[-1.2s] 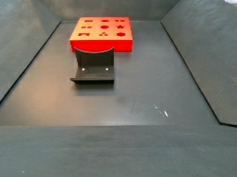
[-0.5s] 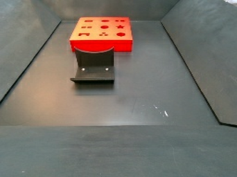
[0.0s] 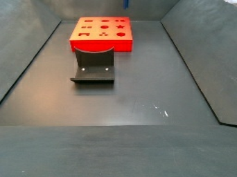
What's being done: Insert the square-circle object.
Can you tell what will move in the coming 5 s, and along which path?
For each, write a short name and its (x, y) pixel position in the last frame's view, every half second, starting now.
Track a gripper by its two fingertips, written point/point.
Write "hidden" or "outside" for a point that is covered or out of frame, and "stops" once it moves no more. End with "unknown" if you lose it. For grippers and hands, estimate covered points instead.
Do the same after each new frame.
blue two-pronged square-circle peg: (126, 1) (127, 1) (121, 3) (117, 3) (117, 4) (118, 5) (118, 5) (119, 6) (119, 7) (120, 10) (119, 12)
robot gripper: outside outside outside outside outside outside outside (119, 1)/(119, 0) (119, 3)/(119, 1) (120, 6)/(120, 3) (119, 9)/(119, 6)

